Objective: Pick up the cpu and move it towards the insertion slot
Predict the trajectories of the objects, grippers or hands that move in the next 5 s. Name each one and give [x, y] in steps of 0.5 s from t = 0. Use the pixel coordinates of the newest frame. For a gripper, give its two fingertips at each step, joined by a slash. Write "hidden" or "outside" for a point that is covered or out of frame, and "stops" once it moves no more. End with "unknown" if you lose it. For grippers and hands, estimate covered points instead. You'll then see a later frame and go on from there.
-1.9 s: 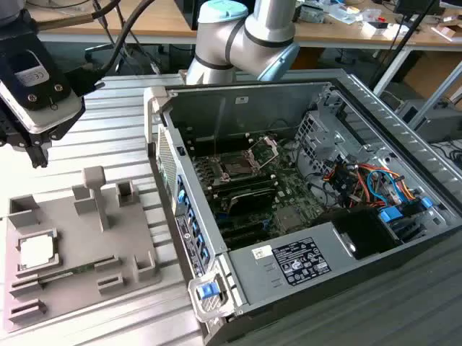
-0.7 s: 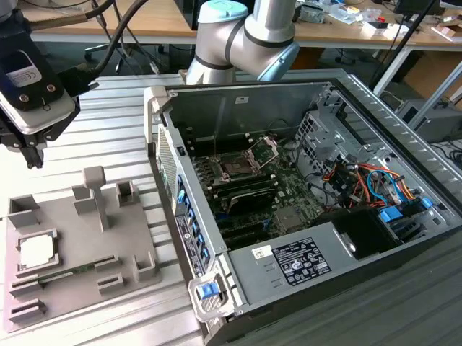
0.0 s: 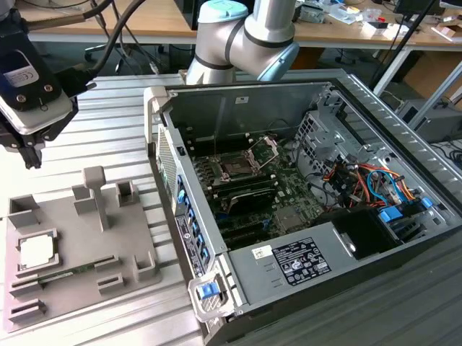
black robot gripper: [29, 168]/[36, 167] [28, 168]/[35, 167] [26, 168]/[34, 167] [25, 169]/[32, 168] [23, 169]/[31, 168] [22, 169]/[30, 168] [21, 169]/[28, 169] [20, 169]/[27, 169] stops

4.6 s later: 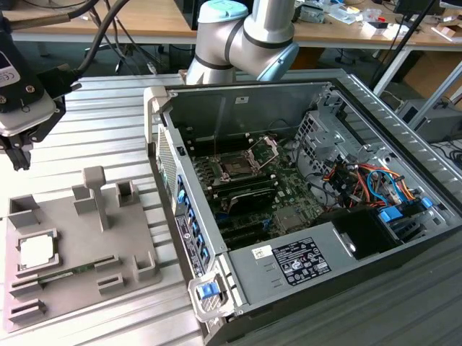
black robot gripper: [17, 169]/[25, 169] [16, 170]/[23, 169] [15, 170]/[22, 169] [14, 170]/[21, 169] [13, 170]/[20, 169] [12, 170]/[19, 170] [11, 171]/[18, 170] [9, 171]/[17, 170] [8, 171]/[15, 170] stops

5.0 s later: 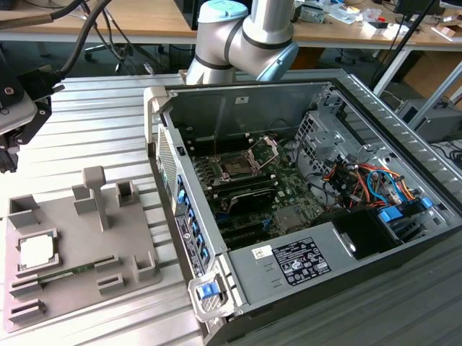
black robot gripper: [4, 172]/[12, 171] [3, 172]/[10, 171] [2, 172]/[8, 172] [1, 173]/[6, 172] [0, 174]/[6, 173] [0, 175]/[7, 174] [0, 176]/[7, 175] [1, 177]/[8, 176] [2, 179]/[9, 179] stops

